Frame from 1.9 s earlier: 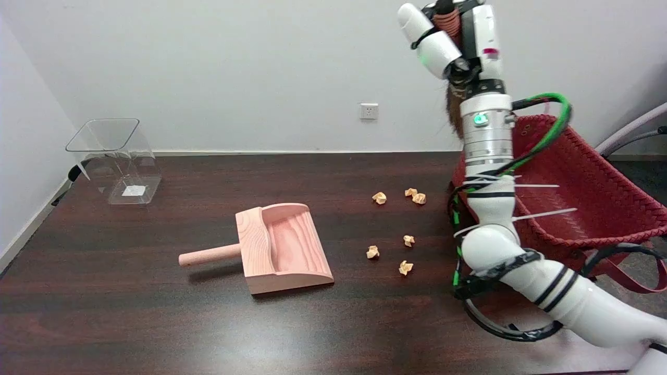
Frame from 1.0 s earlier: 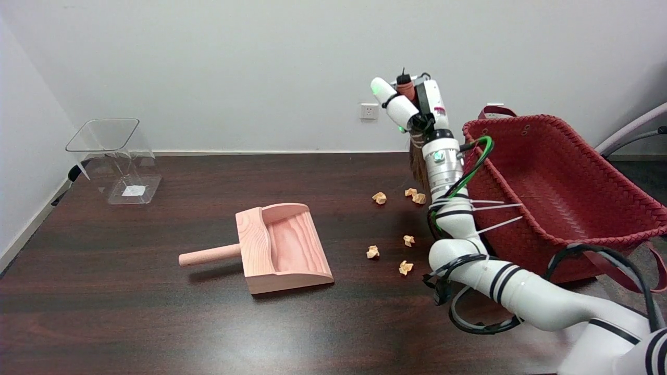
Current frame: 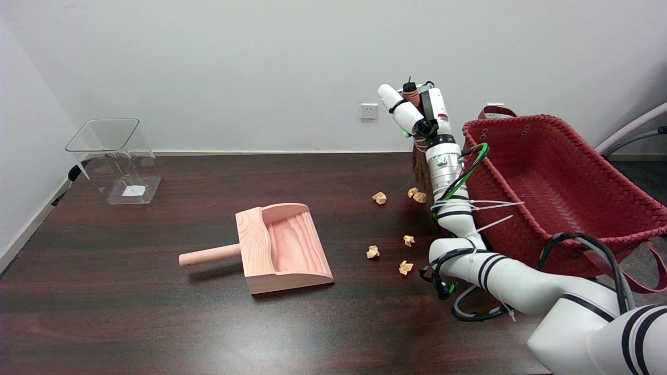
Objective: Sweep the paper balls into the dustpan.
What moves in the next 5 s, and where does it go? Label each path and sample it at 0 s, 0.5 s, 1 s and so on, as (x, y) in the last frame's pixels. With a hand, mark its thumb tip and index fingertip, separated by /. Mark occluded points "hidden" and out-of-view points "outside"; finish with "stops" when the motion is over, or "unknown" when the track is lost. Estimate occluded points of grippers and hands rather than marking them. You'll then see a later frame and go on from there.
brown straw hand broom: (428, 152) (430, 154) (425, 159) (414, 174) (397, 184) (377, 197) (353, 207) (329, 211) (310, 208) (319, 196) (354, 184)
crumpled orange paper ball: (379, 198) (379, 198) (379, 198) (379, 198) (379, 198) (359, 207) (321, 222) (290, 228) (272, 234) stops
crumpled orange paper ball: (413, 193) (413, 193) (413, 193) (409, 194) hidden (365, 211) (327, 227) hidden hidden hidden hidden
crumpled orange paper ball: (409, 241) (409, 241) (409, 241) (409, 241) (409, 241) (381, 249) (347, 258) hidden hidden hidden hidden
crumpled orange paper ball: (372, 252) (372, 252) (372, 252) (372, 252) (372, 252) (372, 252) (341, 253) hidden hidden (275, 267) (275, 267)
white robot hand: (385, 90)/(402, 95) (385, 91)/(402, 96) (376, 99)/(394, 103) (367, 110)/(385, 116) (356, 118)/(373, 125) (345, 121)/(360, 132) (327, 123)/(342, 135) (304, 122)/(318, 135) (283, 115)/(299, 129) (283, 102)/(300, 115) (304, 91)/(323, 102)

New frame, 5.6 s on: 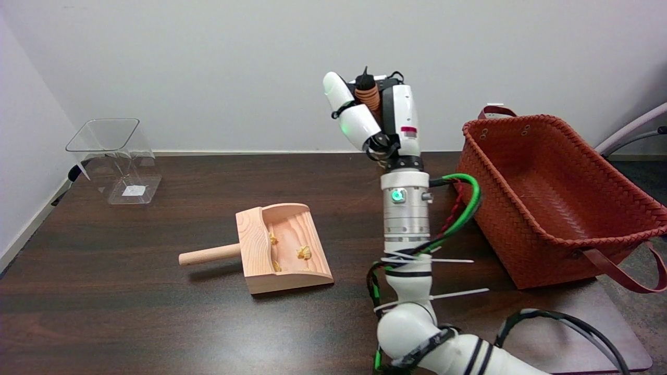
brown straw hand broom: (397, 169) (415, 187) (426, 205) (424, 219) (407, 221) (391, 223) (372, 221) (353, 219) (333, 218) (352, 211) (371, 204)
crumpled orange paper ball: hidden hidden (405, 268) (405, 268) hidden hidden hidden hidden (336, 262) stops
white robot hand: (330, 78)/(351, 87) (343, 106)/(362, 109) (352, 133)/(368, 131) (353, 152)/(367, 151) (348, 153)/(361, 155) (342, 153)/(355, 158) (340, 142)/(352, 152) (338, 131)/(348, 147) (337, 120)/(344, 141) (335, 122)/(347, 138) (333, 124)/(349, 135)

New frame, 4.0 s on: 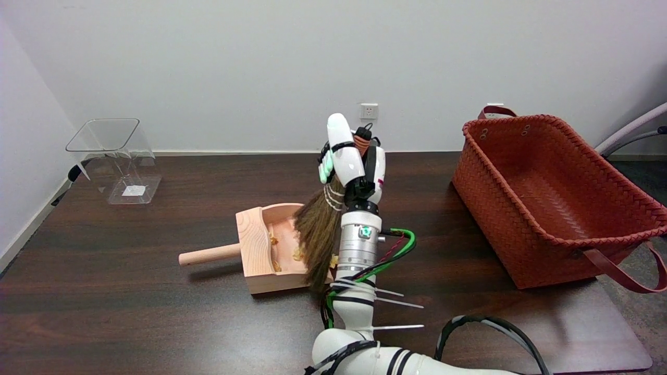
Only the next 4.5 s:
brown straw hand broom: (333, 218) (352, 211) (371, 204) (362, 209) (334, 223) (309, 231) (291, 229) (302, 205) (335, 175) (356, 161)
crumpled orange paper ball: (336, 262) (336, 264) (337, 265) hidden hidden hidden hidden hidden (282, 268) (282, 268)
white robot hand: (337, 120)/(344, 141) (335, 122)/(347, 138) (333, 124)/(349, 135) (313, 135)/(331, 142) (279, 152)/(299, 158) (260, 155)/(278, 162) (262, 135)/(276, 151) (285, 104)/(299, 122) (315, 73)/(331, 90) (335, 59)/(351, 76)

